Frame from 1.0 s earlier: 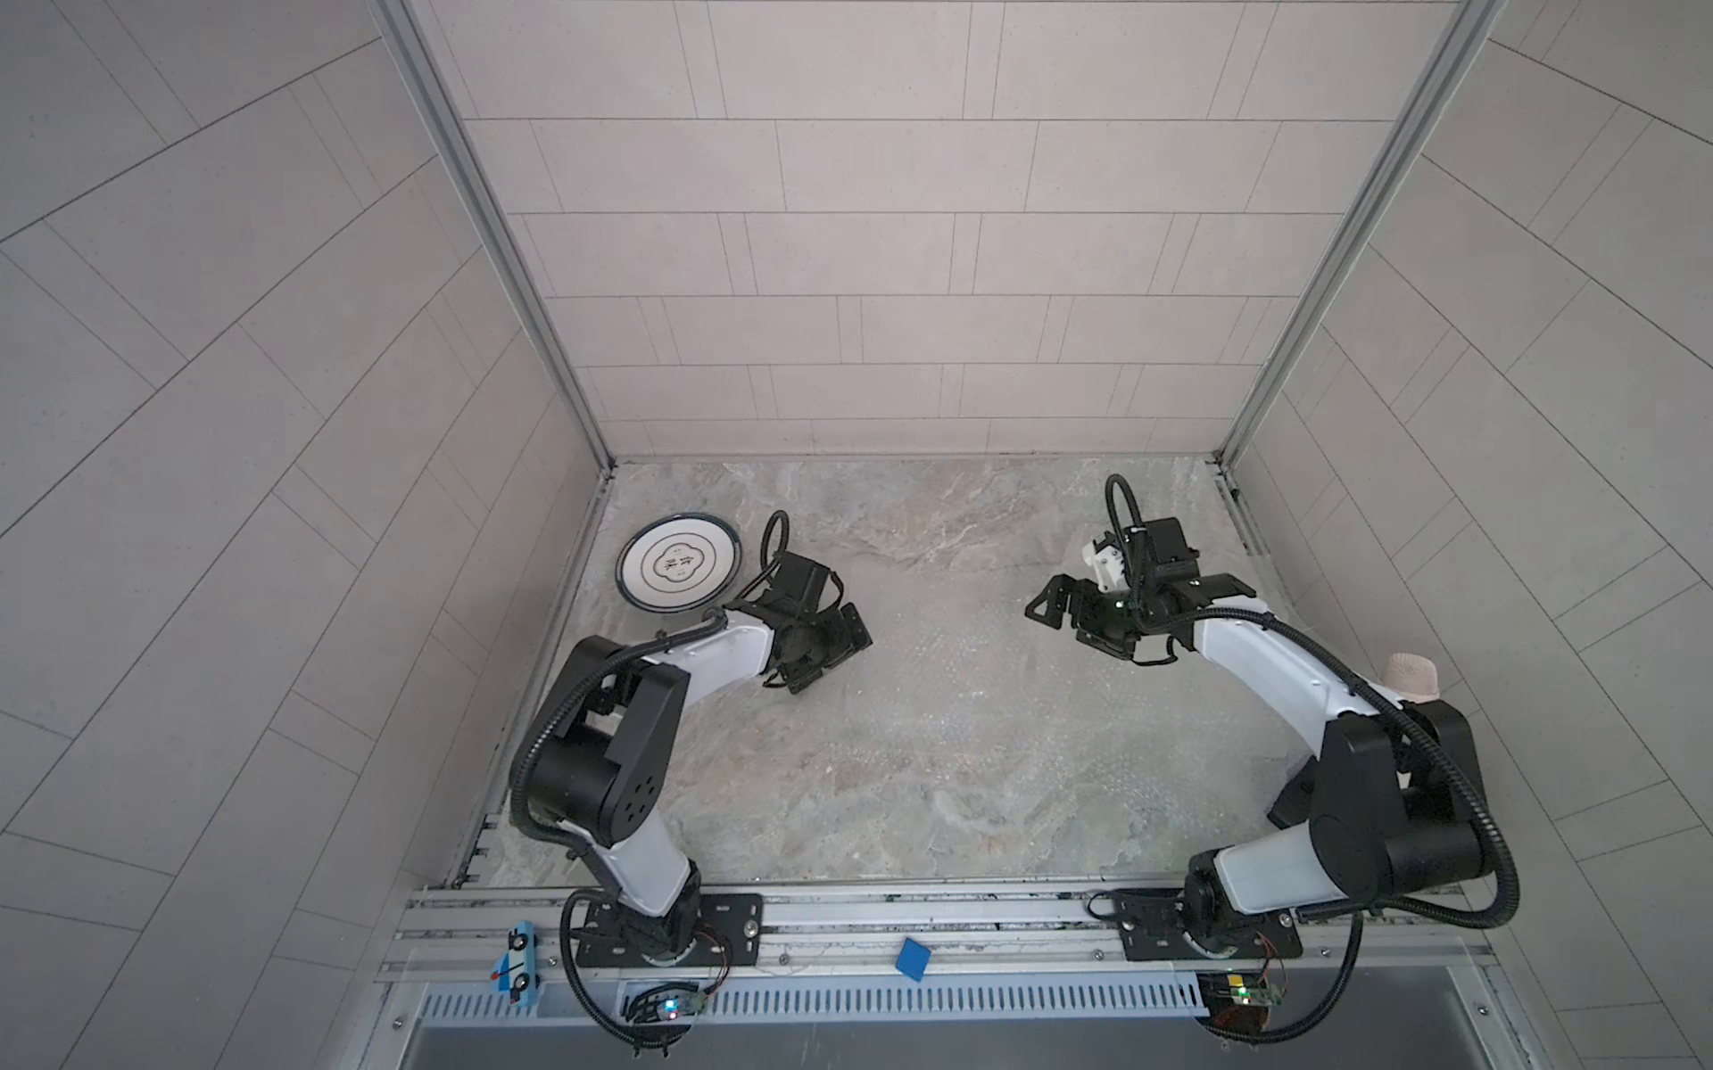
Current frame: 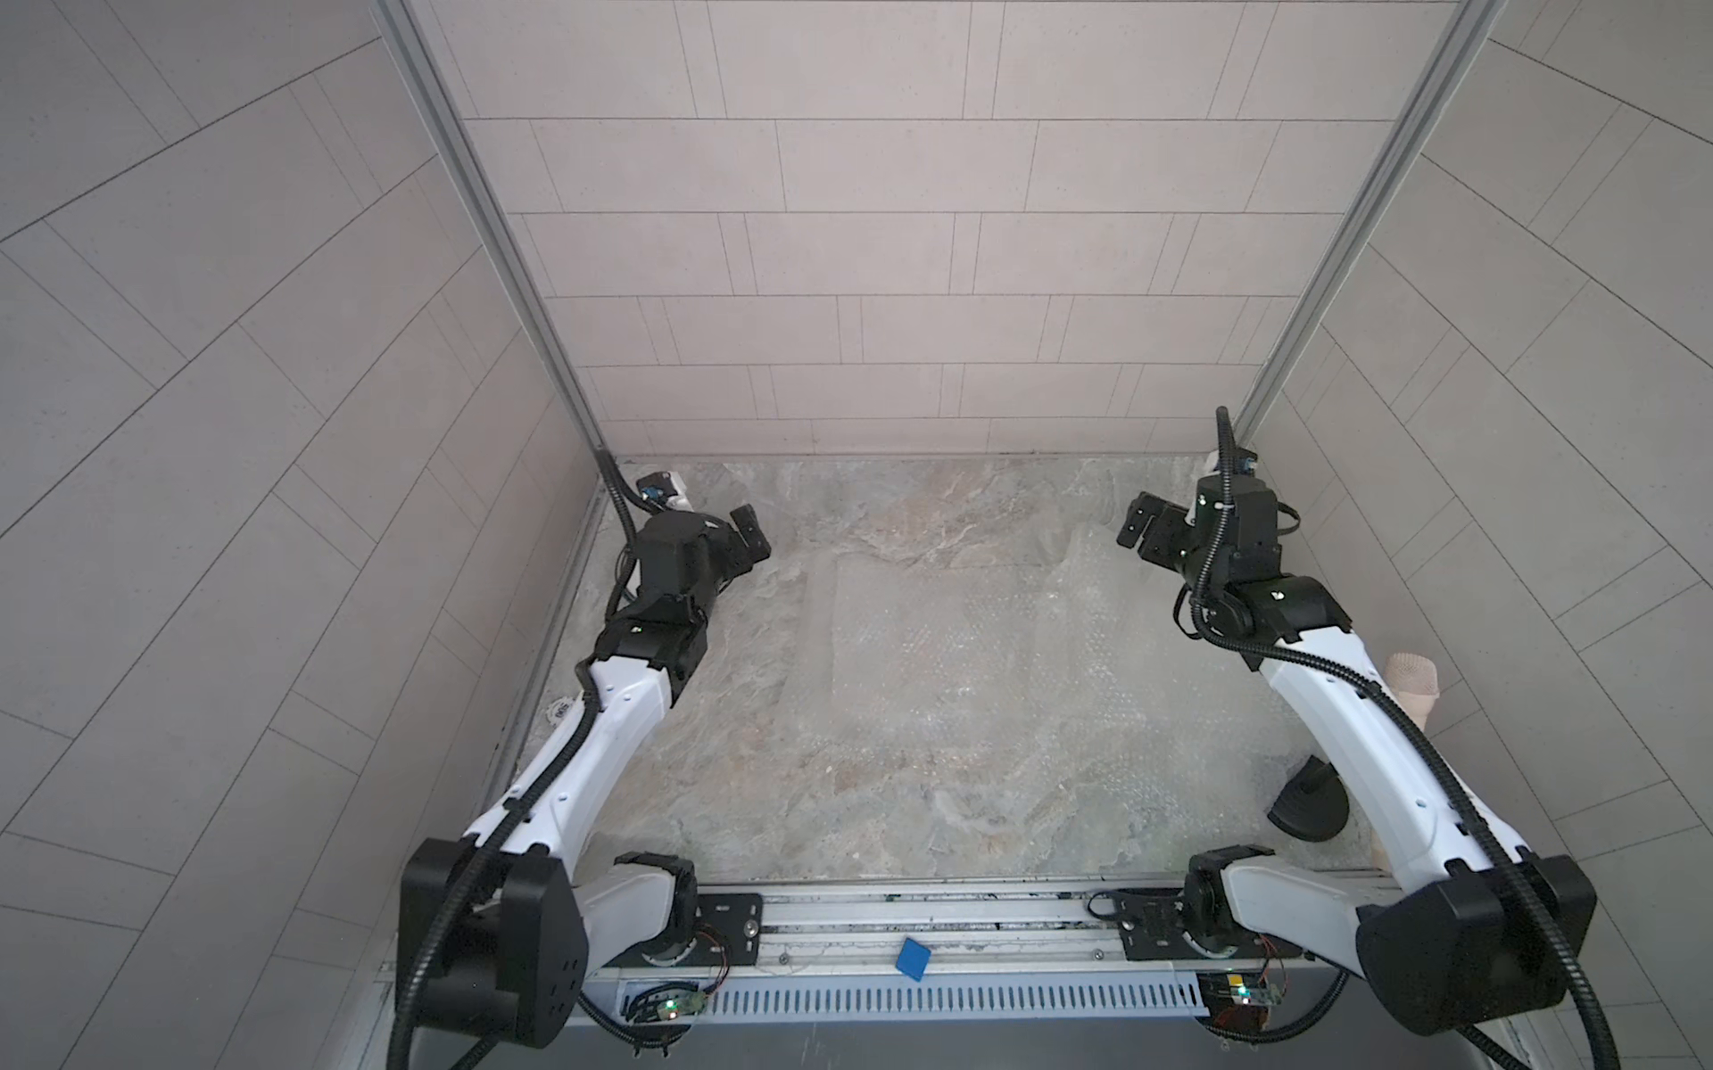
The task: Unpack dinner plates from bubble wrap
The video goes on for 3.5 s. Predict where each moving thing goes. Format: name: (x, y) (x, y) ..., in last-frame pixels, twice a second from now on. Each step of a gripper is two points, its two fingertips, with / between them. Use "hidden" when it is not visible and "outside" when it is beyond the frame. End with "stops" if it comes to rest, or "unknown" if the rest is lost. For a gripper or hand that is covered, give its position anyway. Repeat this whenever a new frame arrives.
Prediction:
left gripper: (733, 516)/(757, 527) (697, 545)/(736, 547) (672, 561)/(721, 558) (667, 559)/(717, 556) (682, 642)/(723, 639) (672, 599)/(717, 597) stops
right gripper: (1124, 538)/(1140, 503) (1133, 595)/(1149, 565) (1130, 631)/(1145, 603) (1111, 637)/(1124, 607) stops

